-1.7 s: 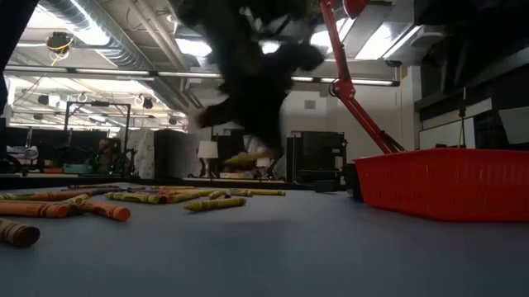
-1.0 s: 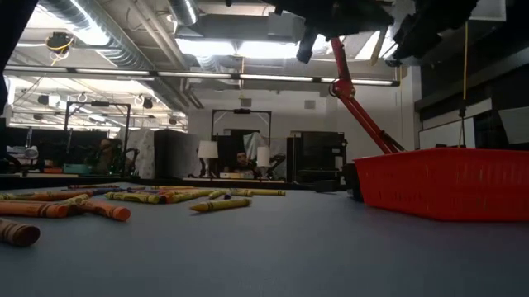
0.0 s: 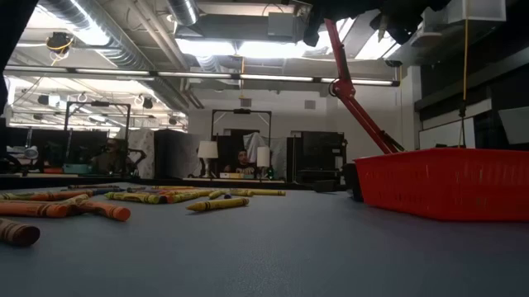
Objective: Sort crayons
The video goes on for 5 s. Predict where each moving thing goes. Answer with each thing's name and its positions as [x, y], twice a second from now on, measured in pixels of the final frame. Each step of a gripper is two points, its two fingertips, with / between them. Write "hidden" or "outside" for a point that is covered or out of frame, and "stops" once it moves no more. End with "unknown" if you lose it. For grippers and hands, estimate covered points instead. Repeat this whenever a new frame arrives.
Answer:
yellow crayon: [384, 21] [396, 31] [433, 65] [466, 97] hidden hidden hidden hidden hidden hidden hidden
purple crayon: [226, 196] [226, 196] [226, 196] [226, 196] [226, 196] [226, 196] [226, 196] [225, 196] [240, 185] [284, 156] [327, 127]
robot's left gripper: outside [392, 3]/outside [381, 39]/[387, 32] [362, 74]/[368, 69] [342, 97]/[348, 94] [296, 133]/[302, 131] [240, 165]/[246, 165] [225, 194]/[232, 194] [222, 204]/[229, 204] [242, 200]/[242, 199] [323, 145]/[324, 144]
robot's right gripper: [382, 13]/[375, 27] [382, 24]/[381, 26] [439, 79]/[437, 81] [483, 126]/[480, 126] [493, 134]/[484, 136] [492, 134]/[482, 135] [492, 134]/[482, 135] [492, 134]/[482, 135] [491, 134]/[482, 135] [453, 120]/[446, 123] [416, 96]/[411, 101]

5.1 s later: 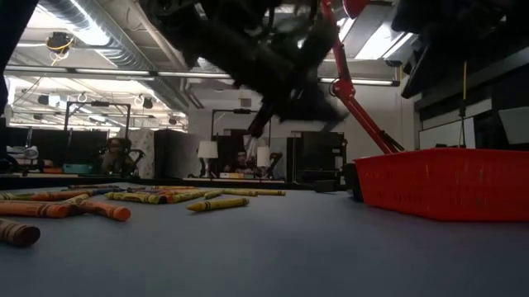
purple crayon: [336, 121] [347, 95] [357, 69] [366, 49] [366, 49] [366, 50] hidden hidden hidden hidden hidden
robot's left gripper: [342, 119]/[342, 118] [370, 46]/[370, 45] [375, 40]/[375, 39] [375, 38]/[375, 38] [375, 39]/[376, 38] [374, 44]/[378, 38] [364, 83]/[371, 74] [356, 99]/[364, 91] [321, 152]/[327, 145] [239, 191]/[245, 187] [223, 195]/[229, 194]
robot's right gripper: [411, 92]/[407, 98] [381, 52]/[377, 61] [382, 38]/[376, 48] [382, 18]/[374, 30] [379, 25]/[378, 27] [397, 44]/[396, 46] [500, 92]/[498, 95] outside outside outside/[526, 125] [527, 120]/[512, 129]

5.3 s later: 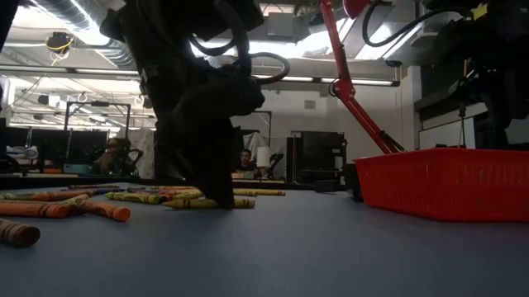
yellow crayon: [209, 204] [209, 204] [240, 201] [308, 156] [332, 116] [342, 99] [356, 119] hidden hidden hidden hidden
robot's left gripper: [222, 211]/[228, 211] [222, 214]/[226, 214] [254, 206]/[254, 206] [324, 155]/[325, 155] [344, 112]/[344, 112] [347, 86]/[348, 85] [363, 120]/[364, 120] [362, 136]/[364, 134] [350, 136]/[357, 133] [312, 145]/[316, 143] [250, 177]/[251, 177]
robot's right gripper: [527, 120]/[512, 129] [522, 119]/[507, 127] [514, 117]/[499, 125] [504, 113]/[490, 122] [489, 106]/[476, 116] [467, 94]/[455, 106] [458, 88]/[446, 100] stops

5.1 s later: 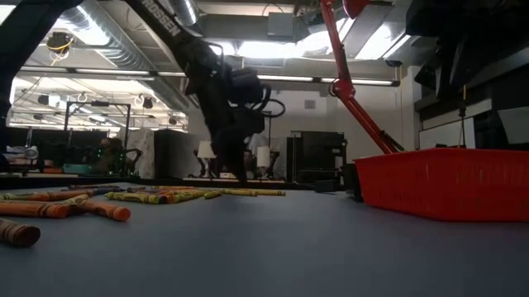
reddish-brown crayon: hidden hidden [250, 191] [308, 152] [372, 104] [435, 97] hidden hidden hidden hidden hidden
yellow crayon: [213, 194] [213, 194] [213, 194] [213, 194] [213, 194] [213, 194] [213, 194] [213, 194] [213, 194] [213, 194] [224, 193]
robot's left gripper: [244, 183]/[245, 183] [238, 200]/[239, 200] [244, 197]/[244, 197] [295, 157]/[296, 157] [363, 112]/[363, 112] [405, 102]/[409, 100] [378, 106]/[384, 103] [230, 142]/[236, 141] [213, 181]/[221, 181] [207, 199]/[215, 199] [219, 200]/[221, 199]
robot's right gripper: [458, 89]/[446, 101] [448, 94]/[438, 104] [449, 94]/[439, 104] [486, 85]/[473, 99] [520, 75]/[499, 91] outside/[518, 87] outside/[513, 89] [512, 82]/[491, 94] stops

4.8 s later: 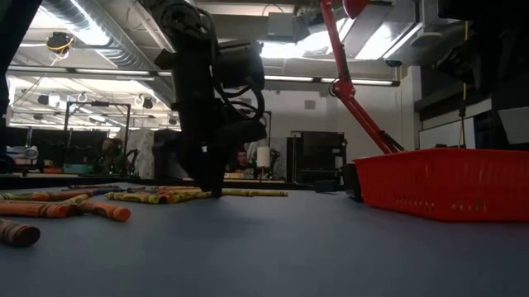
yellow crayon: [213, 194] [241, 192] [349, 92] [362, 51] [373, 19] [380, 31] [435, 92] [484, 132] hidden hidden hidden
robot's left gripper: [209, 200]/[216, 200] [241, 195]/[241, 195] [351, 91]/[352, 90] [375, 20]/[376, 19] [377, 13]/[377, 12] [376, 15]/[377, 13] [368, 54]/[373, 44] [366, 61]/[371, 50] [297, 98]/[299, 88] [171, 154]/[167, 154] [143, 185]/[137, 187]
robot's right gripper: [510, 82]/[490, 95] [509, 82]/[489, 94] [430, 66]/[421, 76] [392, 9]/[383, 23] outside outside [441, 88]/[439, 89] [483, 118]/[477, 119] [501, 117]/[485, 121] stops

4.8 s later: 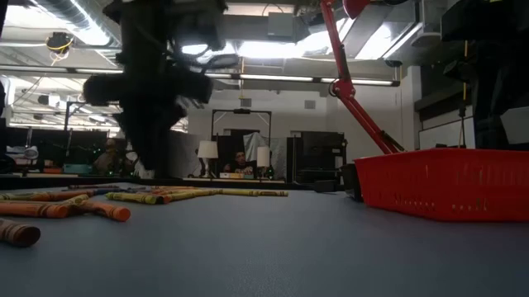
orange crayon: [160, 196] [165, 196] [169, 196] [180, 190] [236, 148] [320, 34] hidden hidden hidden hidden hidden
yellow crayon: [184, 196] [194, 196] [213, 197] [230, 198] stops
robot's left gripper: [155, 169]/[149, 170] [145, 198]/[139, 200] [146, 200]/[141, 202] [145, 201]/[145, 201] [219, 166]/[219, 166] [315, 50]/[315, 48] [323, 9]/[324, 7] outside outside [323, 9]/outside [314, 43]/[315, 34]
robot's right gripper: [501, 116]/[485, 120] [501, 117]/[485, 121] [501, 116]/[485, 120] [500, 116]/[484, 120] [462, 86]/[449, 95] [414, 25]/[401, 38] outside outside outside outside outside

